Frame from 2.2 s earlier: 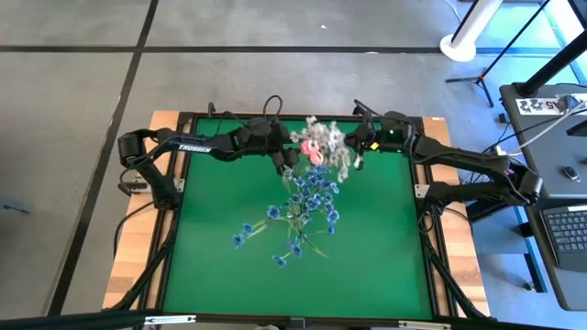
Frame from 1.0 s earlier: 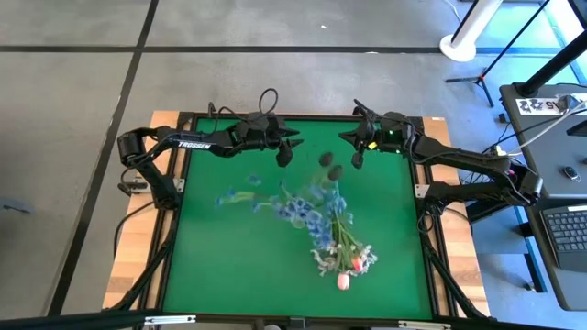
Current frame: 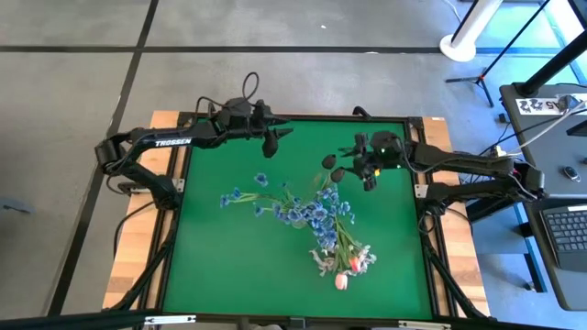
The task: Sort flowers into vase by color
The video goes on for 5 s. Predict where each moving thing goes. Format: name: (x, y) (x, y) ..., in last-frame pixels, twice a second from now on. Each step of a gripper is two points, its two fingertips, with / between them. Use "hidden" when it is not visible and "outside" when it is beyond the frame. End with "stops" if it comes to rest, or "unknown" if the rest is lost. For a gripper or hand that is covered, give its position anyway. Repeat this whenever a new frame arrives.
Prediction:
robot's left gripper: (290, 122)/(292, 130) (290, 129)/(291, 138) (290, 131)/(292, 140) (272, 114)/(276, 123) (244, 134)/(245, 144) (241, 182)/(241, 190) (253, 200)/(252, 209) (269, 203)/(268, 218) (291, 202)/(292, 218) stops
robot's right gripper: (344, 169)/(342, 157) (347, 184)/(342, 173) (346, 183)/(338, 171) (349, 159)/(348, 142) (360, 142)/(367, 123) (365, 138)/(371, 119) (365, 138)/(371, 119) (364, 138)/(371, 119) (364, 141)/(370, 122) (357, 146)/(362, 127) (354, 143)/(359, 124)

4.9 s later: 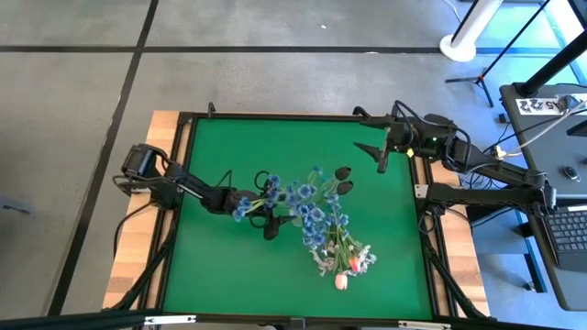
clear vase with blue flowers and dark tulips: (307, 205) (307, 205) (310, 206) (314, 210) (329, 226) (331, 217) (317, 195) (274, 162) (247, 140) (238, 138) (232, 139)
robot's left gripper: (295, 201)/(296, 217) (292, 201)/(294, 218) (298, 200)/(299, 221) (297, 198)/(301, 218) (309, 202)/(313, 219) (309, 197)/(313, 209) (299, 180)/(305, 190) (259, 158)/(267, 166) (235, 144)/(244, 148) stops

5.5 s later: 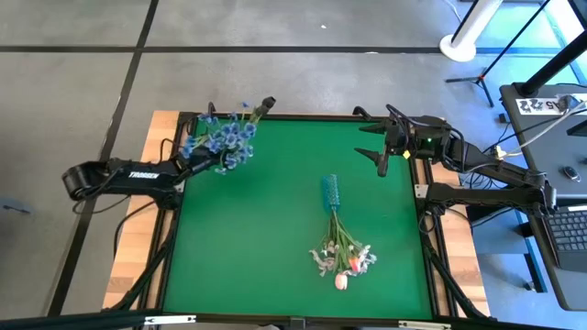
robot's left gripper: (230, 144)/(240, 149) (229, 147)/(240, 151) (221, 150)/(234, 158) (234, 174)/(240, 182) (232, 196)/(237, 204) (238, 204)/(240, 214) (262, 207)/(263, 224) (278, 196)/(281, 212) (279, 191)/(283, 206) (277, 196)/(281, 210) (275, 206)/(278, 221)
robot's right gripper: (355, 149)/(359, 130) (355, 149)/(359, 130) (355, 149)/(359, 130) (353, 161)/(355, 142) (348, 172)/(347, 153) (347, 174)/(346, 155) (350, 174)/(349, 156) (349, 191)/(339, 179) (346, 192)/(333, 190) (340, 197)/(325, 195) (339, 203)/(326, 200)

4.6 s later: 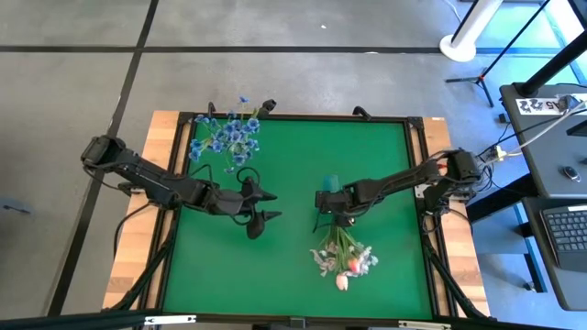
blue vase with pink flowers: (341, 239) (330, 240) (305, 251) (317, 192) (328, 133) (323, 127) (319, 124) stops
robot's left gripper: (277, 198)/(280, 213) (275, 208)/(277, 223) (260, 210)/(260, 227) (236, 197)/(234, 216) (240, 180)/(246, 195) (258, 188)/(259, 199) stops
robot's right gripper: (340, 199)/(325, 198) (334, 207)/(322, 201) (316, 221)/(306, 209) (297, 204)/(290, 189) (307, 155)/(308, 142) (310, 146)/(313, 135) (308, 147)/(313, 137) (307, 148)/(315, 133) (306, 149)/(314, 134) (315, 149)/(322, 134) (336, 153)/(344, 137)

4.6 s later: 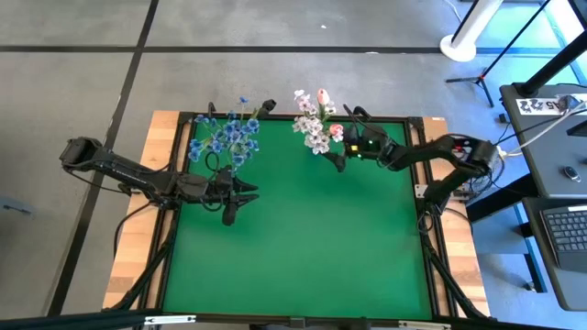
robot's left gripper: (258, 189)/(259, 196) (257, 188)/(258, 195) (260, 185)/(260, 186) (243, 171)/(243, 171) (235, 178)/(235, 178) (238, 188)/(238, 188) (234, 196)/(234, 196) (232, 207)/(232, 207) (236, 200)/(236, 200) (237, 189)/(237, 189) (237, 189)/(237, 189)
robot's right gripper: (319, 151)/(326, 136) (341, 153)/(348, 138) (360, 161)/(360, 159) (372, 181)/(372, 180) (375, 192)/(375, 192) (368, 196)/(368, 196) stops

